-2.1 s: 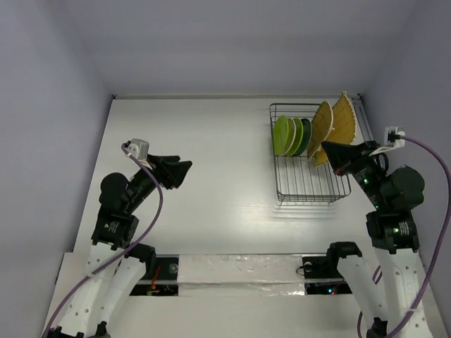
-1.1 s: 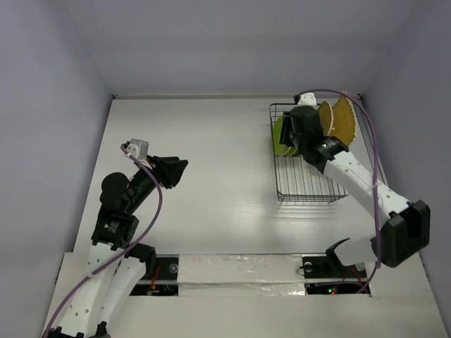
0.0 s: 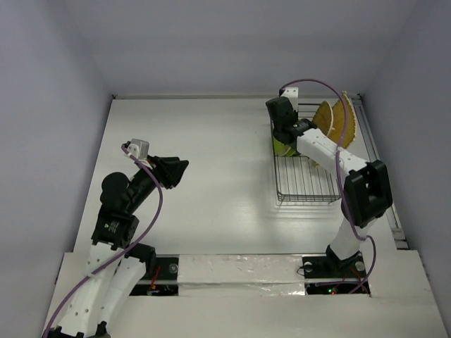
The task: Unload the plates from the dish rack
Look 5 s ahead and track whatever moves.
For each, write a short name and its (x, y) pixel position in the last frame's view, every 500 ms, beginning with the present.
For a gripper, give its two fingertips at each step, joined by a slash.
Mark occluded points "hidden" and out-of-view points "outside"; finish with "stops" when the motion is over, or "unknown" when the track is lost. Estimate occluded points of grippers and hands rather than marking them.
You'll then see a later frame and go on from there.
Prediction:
lime green plate: (281, 135) (281, 135) (274, 113) (215, 131) (175, 162) (174, 167) stops
cream plate with dark patch: (287, 137) (287, 137) (286, 137) (285, 137) (285, 137) (285, 137) (285, 137) (287, 136) (290, 126) (267, 111) (183, 153)
left gripper: (178, 158)/(189, 162) (178, 158)/(189, 162) (178, 158)/(188, 162) (172, 156)/(182, 159) (168, 156)/(179, 158) (169, 156)/(180, 158) (171, 156)/(182, 158) (171, 156)/(183, 158) (171, 156)/(186, 158) (172, 155)/(184, 158) (168, 155)/(188, 159)
right gripper: (278, 136)/(285, 134) (278, 134)/(282, 133) (278, 119)/(281, 117) (229, 131)/(231, 128) (192, 151)/(196, 144) (219, 142)/(226, 128) (292, 135)/(301, 129) (289, 138)/(296, 135) (296, 128)/(299, 126) (283, 114)/(285, 110) (197, 147)/(199, 144)

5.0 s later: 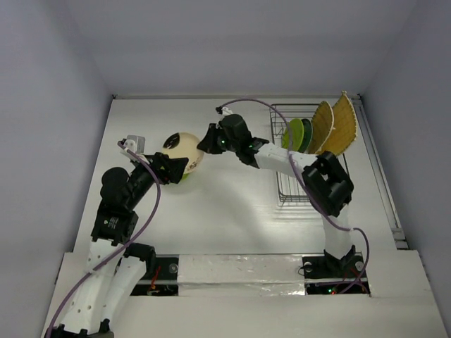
cream plate with dark patch: (183, 153) (178, 163) (176, 167) (174, 167) (174, 167) (174, 167) (174, 167) (174, 167) (174, 167) (174, 167) hidden
lime green plate: (293, 137) (293, 137) (293, 137) (293, 137) (293, 137) (294, 134) (300, 120) (253, 111) (194, 147) (172, 163) (174, 166)
right gripper: (197, 147)/(199, 144) (189, 157)/(192, 154) (207, 148)/(219, 131) (285, 136)/(295, 122) (296, 143)/(303, 140) (297, 138)/(300, 136) (306, 127)/(309, 125) (271, 115)/(274, 111) (210, 146)/(213, 143) (187, 161)/(190, 158) (185, 158)/(198, 140)

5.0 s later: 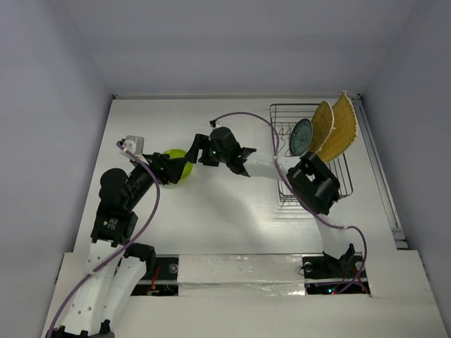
blue patterned plate: (301, 137) (301, 137) (301, 137) (301, 137) (302, 137) (303, 112) (197, 140) (173, 161) (175, 164) stops
right gripper: (185, 158)/(197, 140) (254, 127)/(267, 113) (294, 141)/(303, 136) (298, 144)/(305, 141) (301, 141)/(304, 139) (308, 125)/(311, 122) (213, 141)/(216, 138) (187, 161)/(190, 158) (190, 157)/(196, 151) (223, 144)/(235, 128) (310, 133)/(326, 117)

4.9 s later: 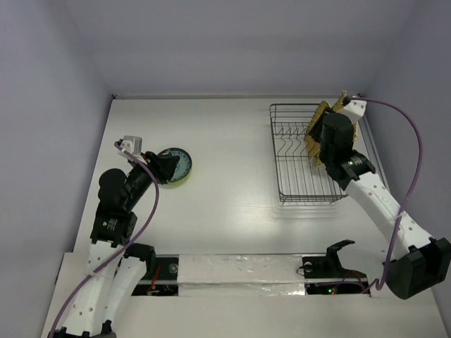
rounded bamboo plate: (320, 130) (320, 130) (320, 130) (325, 133) (321, 104) (282, 115) (225, 165) (220, 180) stops
square bamboo plate: (336, 130) (336, 130) (336, 130) (340, 140) stops
wire dish rack: (311, 153) (311, 153) (311, 153) (314, 162) stops
right gripper: (309, 134)/(325, 114) (316, 131)/(331, 127) (321, 130)/(327, 127) (326, 125)/(330, 123) (328, 116)/(331, 113) (295, 126)/(298, 122) (243, 154)/(246, 147) (236, 165)/(242, 150) (262, 141)/(275, 127) (319, 136)/(338, 116) (334, 146)/(358, 135)

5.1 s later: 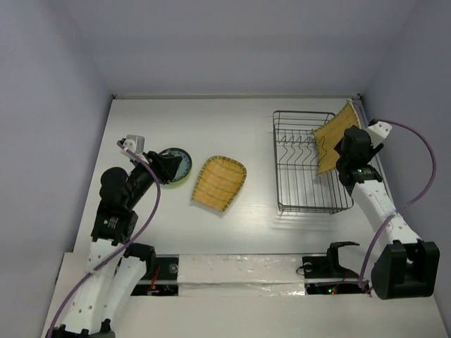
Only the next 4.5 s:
square bamboo plate: (338, 139) (349, 135) (345, 120) (319, 106) (223, 158) (211, 179) (208, 185) (208, 194) stops
wire dish rack: (311, 162) (314, 156) (306, 154) (298, 153) stops
left gripper: (173, 154)/(183, 158) (172, 154)/(182, 158) (172, 154)/(182, 158) (171, 154)/(181, 157) (169, 154)/(177, 156) (168, 154)/(177, 156) (168, 154)/(178, 156) (168, 154)/(178, 156) (167, 154)/(179, 156) (161, 150)/(181, 153)
right gripper: (335, 149)/(359, 140) (347, 146)/(352, 143) (343, 138)/(347, 135) (323, 134)/(327, 131) (248, 152)/(251, 149) (235, 167)/(240, 162) (237, 168)/(250, 153) (243, 160)/(256, 146) (272, 146)/(279, 143) (330, 152)/(349, 149)

